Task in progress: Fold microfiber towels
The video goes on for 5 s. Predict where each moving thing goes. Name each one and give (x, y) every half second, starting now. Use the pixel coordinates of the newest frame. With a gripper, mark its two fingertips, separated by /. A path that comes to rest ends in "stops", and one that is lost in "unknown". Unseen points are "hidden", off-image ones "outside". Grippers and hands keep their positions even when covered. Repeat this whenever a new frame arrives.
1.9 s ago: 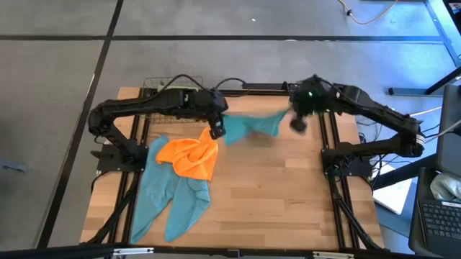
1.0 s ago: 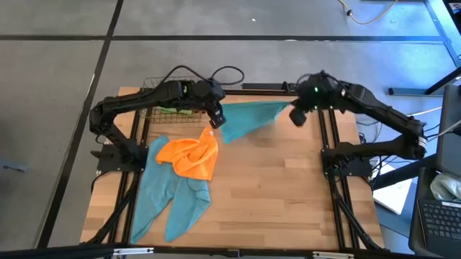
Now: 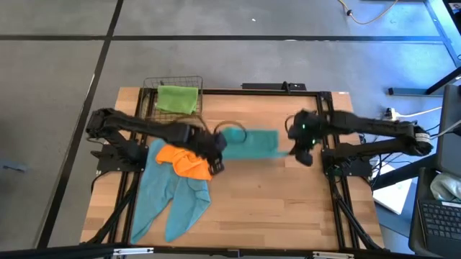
teal microfiber towel: (249, 144) (247, 156) (246, 163) (245, 168) (241, 175) (242, 178) (243, 180) (243, 183) (240, 185) (241, 184) (241, 181)
robot's left gripper: (221, 159)/(221, 159) (220, 175)/(220, 175) (217, 174)/(217, 174) (218, 182)/(218, 182) (210, 205)/(210, 205) (210, 205)/(210, 205) (206, 212)/(206, 212) (204, 212)/(204, 212) (213, 203)/(213, 203) (215, 204)/(215, 204) (212, 196)/(214, 204)
robot's right gripper: (290, 154)/(290, 154) (288, 175)/(288, 175) (284, 171)/(284, 171) (287, 187)/(286, 184) (280, 178)/(280, 174) (262, 177)/(263, 174) (269, 190)/(268, 187) (272, 179)/(272, 176) (254, 168)/(254, 165) (254, 172)/(255, 169) (257, 166)/(258, 163)

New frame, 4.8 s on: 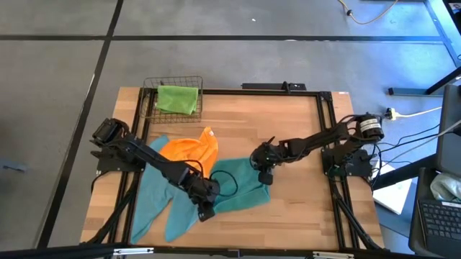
teal microfiber towel: (240, 184) (243, 175) (246, 168) (248, 165) (250, 163) stops
robot's left gripper: (208, 205)/(211, 211) (211, 169)/(214, 176) (230, 151)/(232, 158) (238, 157)/(240, 163) (237, 163)/(239, 169) (235, 164)/(238, 170) (235, 165)/(237, 172) (235, 165)/(237, 171) (236, 164)/(238, 170) (251, 149)/(254, 155) (259, 157)/(261, 163)
robot's right gripper: (255, 169)/(255, 166) (260, 157)/(261, 155) (264, 147)/(265, 145) (270, 152)/(271, 149) (276, 167)/(276, 165) (287, 179)/(287, 177) (283, 163)/(283, 162) (283, 168)/(283, 167) (282, 167)/(282, 167) (278, 165)/(278, 164) (278, 170)/(278, 170)

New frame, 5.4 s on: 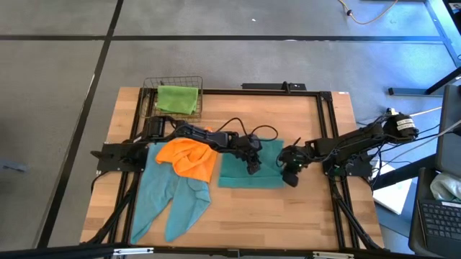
robot's left gripper: (256, 158)/(259, 164) (258, 159)/(261, 165) (256, 161)/(258, 168) (242, 152)/(243, 160) (232, 153)/(234, 160) (225, 155)/(229, 162) (225, 161)/(230, 166) (224, 164)/(229, 169) (222, 167)/(225, 174) (218, 171)/(221, 178) (219, 168)/(221, 175)
robot's right gripper: (284, 175)/(284, 174) (285, 177)/(285, 177) (276, 168)/(277, 166) (277, 163)/(278, 160) (280, 161)/(281, 158) (286, 165)/(287, 162) (293, 169)/(293, 167) (294, 172)/(294, 169) (294, 175)/(294, 172) (287, 182)/(288, 177) (287, 186)/(287, 181)

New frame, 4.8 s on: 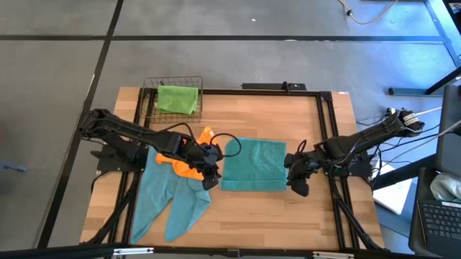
robot's left gripper: (218, 169)/(221, 176) (221, 166)/(223, 173) (220, 168)/(222, 175) (224, 166)/(228, 172) (225, 169)/(229, 174) (224, 176)/(225, 182) (221, 180)/(222, 187) (211, 187)/(213, 193) (212, 188)/(214, 194) (221, 185)/(222, 191) (223, 176)/(225, 183)
robot's right gripper: (287, 185)/(287, 180) (289, 190)/(289, 186) (290, 187)/(290, 182) (288, 185)/(287, 180) (285, 185)/(284, 181) (282, 185)/(283, 181) (286, 188)/(288, 184) (287, 192)/(289, 189) stops

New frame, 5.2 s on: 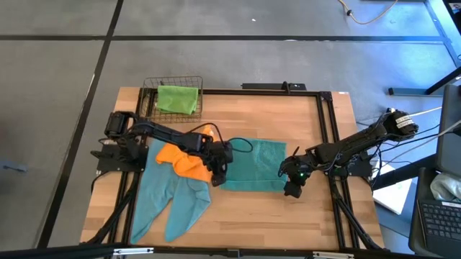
robot's left gripper: (224, 174)/(225, 180) (226, 171)/(227, 177) (225, 172)/(225, 179) (221, 179)/(221, 185) (219, 184)/(219, 190) (221, 178)/(222, 184) (223, 184)/(223, 190) (224, 185)/(224, 192) (225, 182)/(227, 189) (225, 186)/(225, 187) (227, 189)/(227, 189)
robot's right gripper: (285, 195)/(287, 192) (281, 195)/(282, 191) (282, 196)/(283, 193) (281, 196)/(283, 193) (281, 195)/(282, 191) (281, 195)/(282, 192) (282, 196)/(283, 193) (281, 195)/(282, 192) (274, 186)/(276, 183) (273, 184)/(275, 180) (262, 174)/(262, 169)

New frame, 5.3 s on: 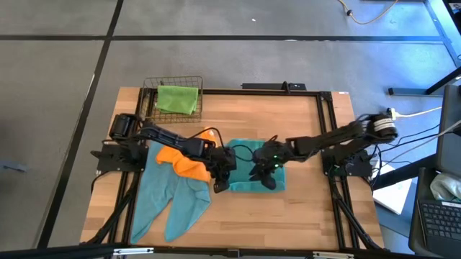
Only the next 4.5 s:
robot's left gripper: (229, 186)/(229, 186) (227, 186)/(227, 186) (227, 183)/(227, 183) (227, 181)/(227, 181) (227, 181)/(227, 181) (227, 181)/(227, 181) (227, 180)/(227, 180) (224, 183)/(224, 183) (223, 181)/(223, 181) (223, 178)/(223, 178)
robot's right gripper: (250, 180)/(249, 175) (239, 188)/(239, 181) (250, 189)/(249, 181) (266, 187)/(265, 181) (278, 190)/(279, 186) (267, 178)/(267, 173) (244, 186)/(244, 181) (261, 199)/(259, 195) (274, 196)/(273, 192) (281, 198)/(281, 195)

